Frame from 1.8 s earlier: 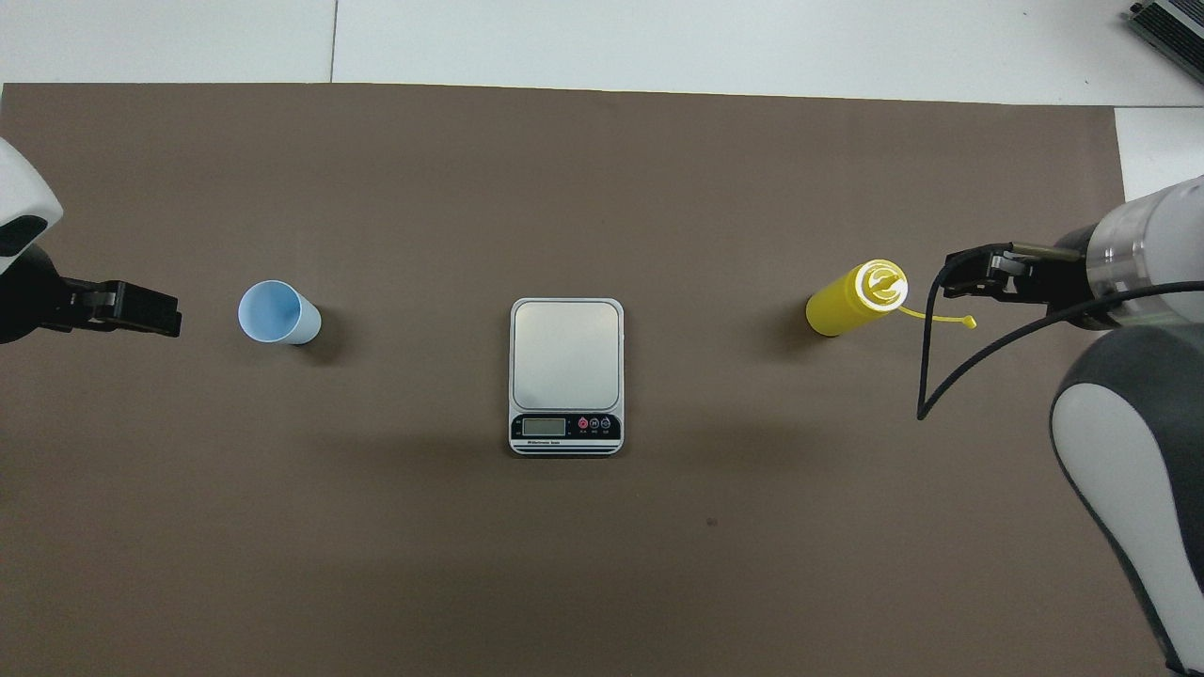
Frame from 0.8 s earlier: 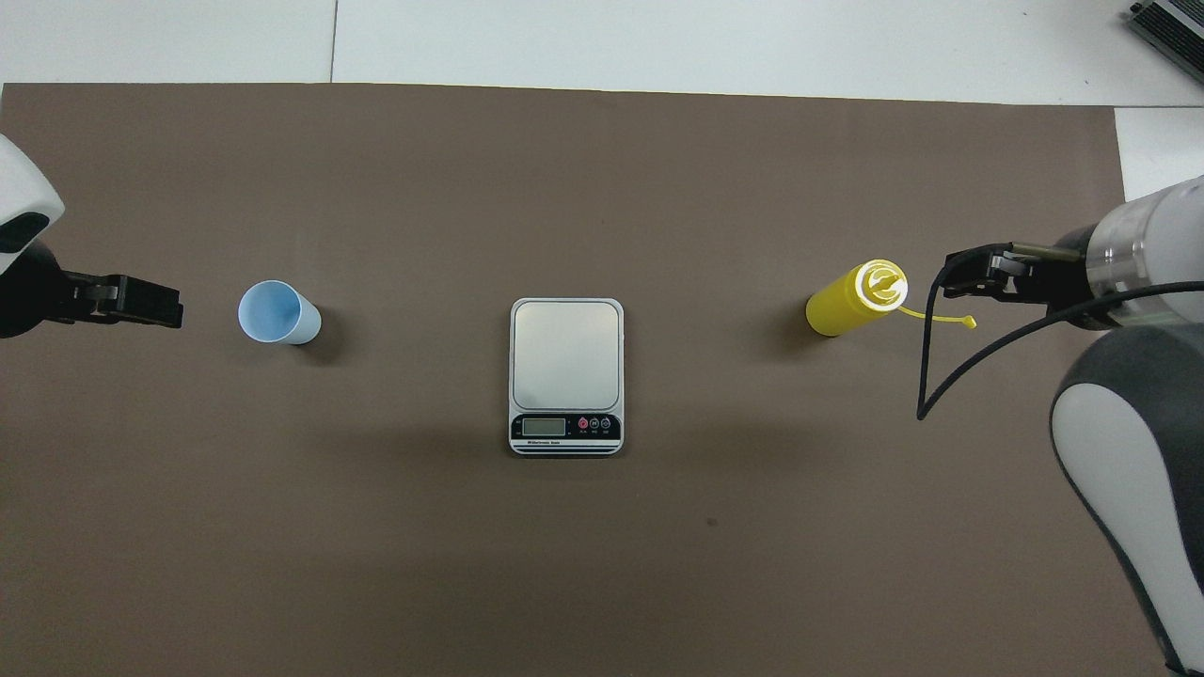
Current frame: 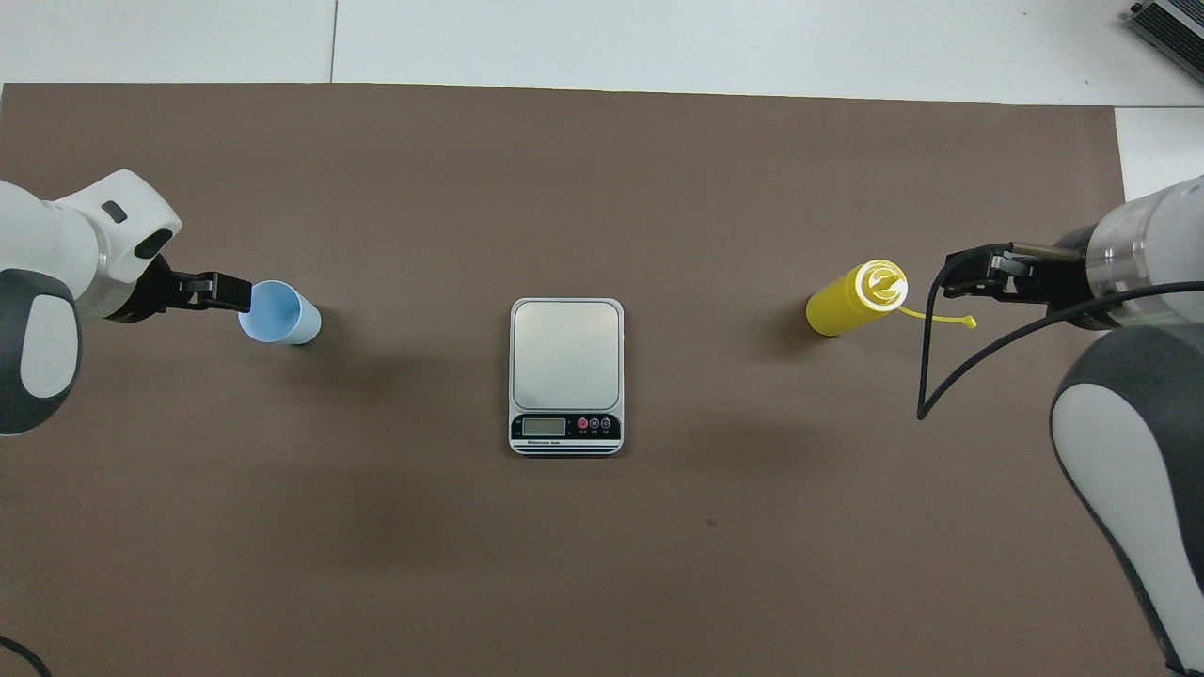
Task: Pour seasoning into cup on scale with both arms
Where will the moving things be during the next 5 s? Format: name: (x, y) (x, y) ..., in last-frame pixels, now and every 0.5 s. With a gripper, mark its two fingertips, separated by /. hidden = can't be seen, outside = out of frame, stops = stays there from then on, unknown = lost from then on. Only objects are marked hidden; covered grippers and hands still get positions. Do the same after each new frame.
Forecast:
light blue cup: (280, 314) (280, 314) (280, 314) (278, 312) (260, 284) (330, 267) (447, 283) (544, 309) (558, 319) stops
robot's left gripper: (239, 298)/(159, 299) (258, 303)/(185, 311) (276, 313)/(208, 328) (267, 322)/(241, 328) (235, 295)/(233, 296) (271, 263)/(268, 264) (446, 292)/(443, 292) (519, 315)/(517, 316) (533, 325)/(531, 325) (535, 327)/(533, 328) (550, 321)/(510, 329)

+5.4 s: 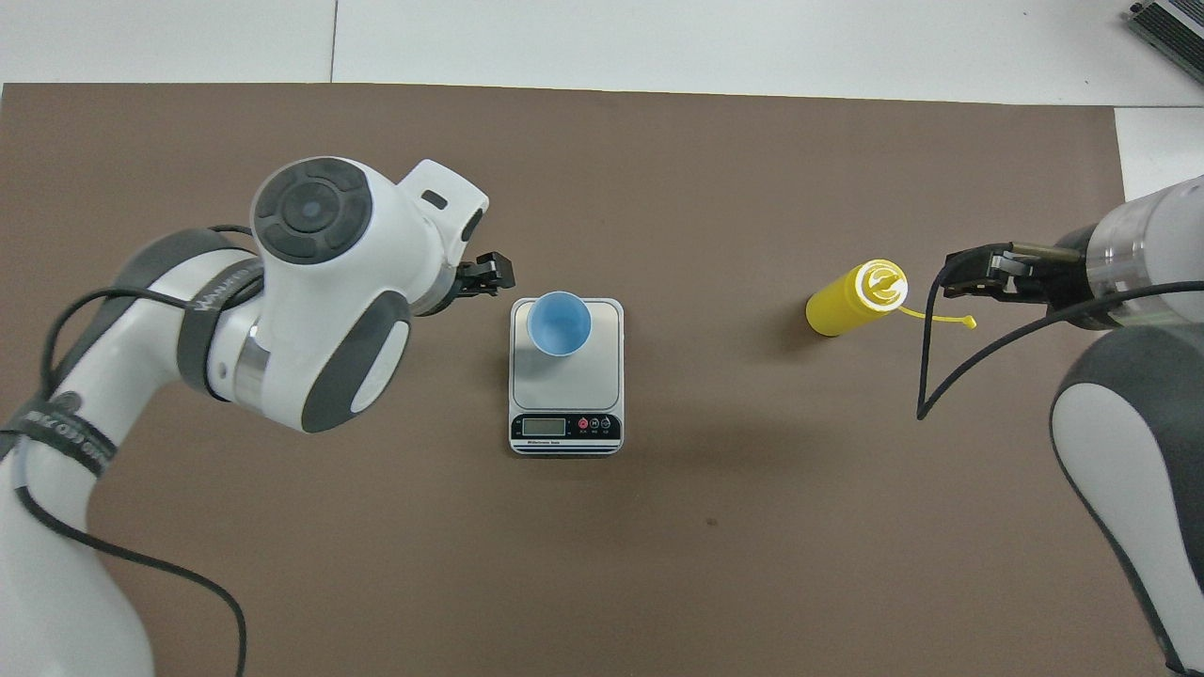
robot's left gripper: (491, 283)/(417, 300) (357, 282)/(272, 289) (216, 295)/(123, 292) (184, 301)/(86, 299) (166, 296)/(63, 294) (146, 294)/(44, 294) (149, 307)/(47, 306) (147, 316)/(45, 315) stops
robot's right gripper: (1048, 307)/(953, 286) (1048, 307)/(953, 286) (1048, 307)/(953, 286) (1082, 308)/(988, 282) (1111, 274)/(1031, 227) (1070, 295)/(1027, 223) (1010, 308)/(990, 234) (958, 322)/(944, 253) (917, 347)/(902, 280) (879, 360)/(861, 293) (871, 357)/(856, 289)

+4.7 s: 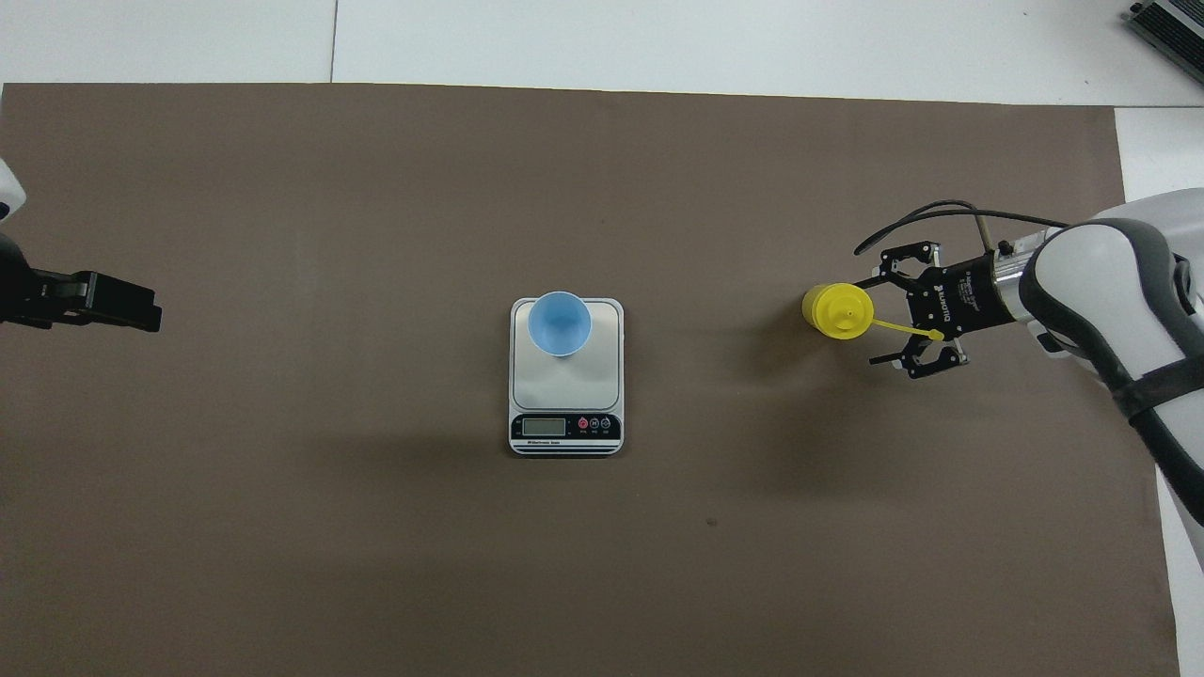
yellow squeeze bottle: (837, 310) (838, 309) (840, 306) (842, 310) (843, 316) (852, 303) (815, 278) (745, 256) (676, 248) (636, 258) (628, 261)
robot's right gripper: (872, 357)/(856, 289) (875, 347)/(861, 279) (871, 344)/(856, 277) (846, 350)/(830, 284) (844, 347)/(830, 291) (852, 330)/(844, 284) (822, 303)/(821, 262) (747, 287)/(748, 244) (687, 268)/(690, 225) (653, 272)/(654, 229) (647, 273)/(641, 232)

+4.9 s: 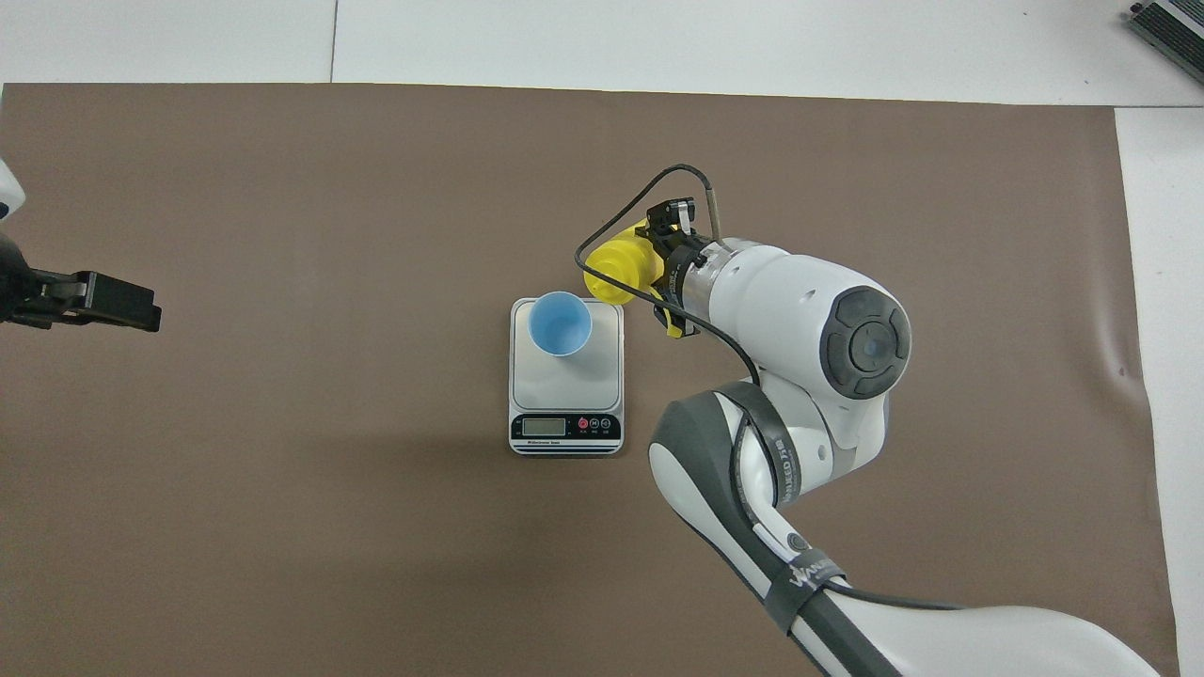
yellow squeeze bottle: (626, 261) (634, 259) (628, 241) (612, 225) (586, 210) (576, 200) (583, 201) (581, 201) (575, 201) (590, 185) (613, 162)
robot's right gripper: (646, 272)/(643, 230) (650, 271)/(636, 234) (652, 252)/(631, 219) (631, 227)/(607, 198) (603, 211)/(577, 185) (591, 200)/(562, 179) (602, 200)/(572, 182) (593, 200)/(563, 182) (590, 201)/(560, 182) (598, 181)/(570, 158) (631, 161)/(606, 129)

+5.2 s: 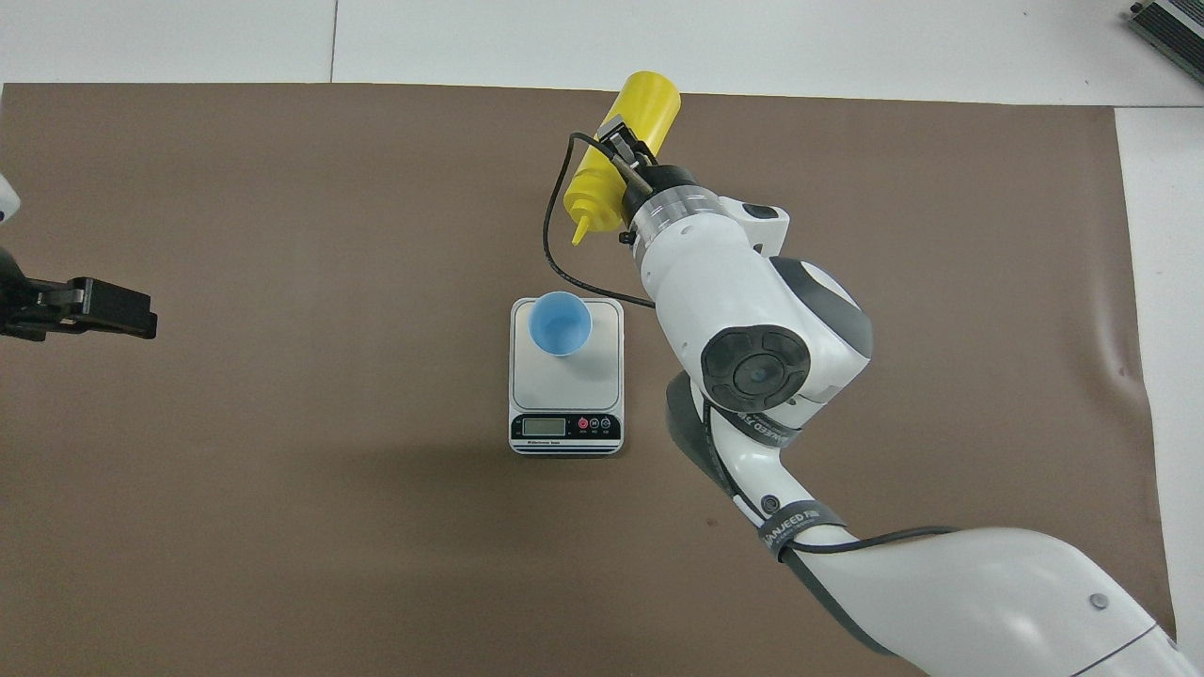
yellow squeeze bottle: (623, 152) (634, 152) (641, 152) (662, 160) (727, 191) (831, 207) (897, 239) (899, 256) (884, 263) (869, 264) (870, 267)
robot's right gripper: (641, 158)/(616, 124) (650, 156)/(632, 118) (652, 161)/(638, 118) (679, 167)/(664, 123) (743, 196)/(726, 151) (825, 230)/(820, 179) (897, 263)/(899, 216) (886, 305)/(886, 264) (873, 295)/(877, 256) (871, 283)/(883, 234) (882, 279)/(896, 220)

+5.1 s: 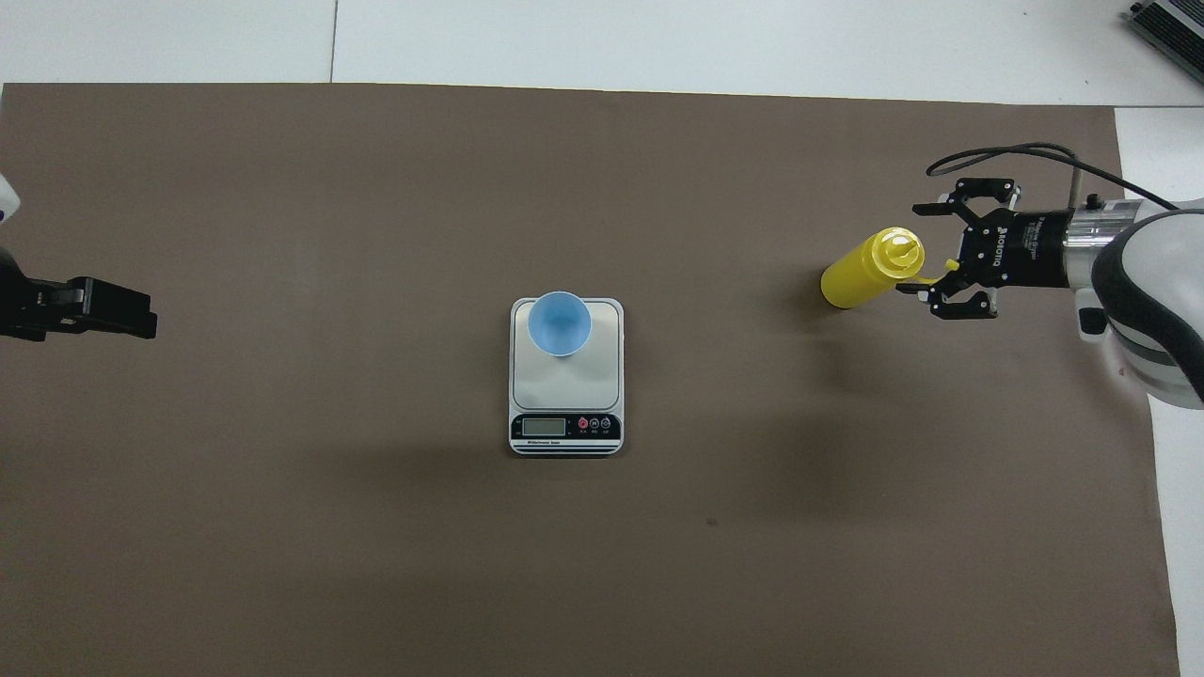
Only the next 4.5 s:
robot's right gripper: (900, 284)/(915, 213) (951, 296)/(944, 216) (930, 307)/(874, 251) (956, 301)/(875, 275) (1002, 282)/(908, 265) (1009, 298)/(912, 292) (1008, 296)/(912, 298) (1009, 296)/(913, 300) (1026, 295)/(931, 297) (1039, 294)/(943, 295)

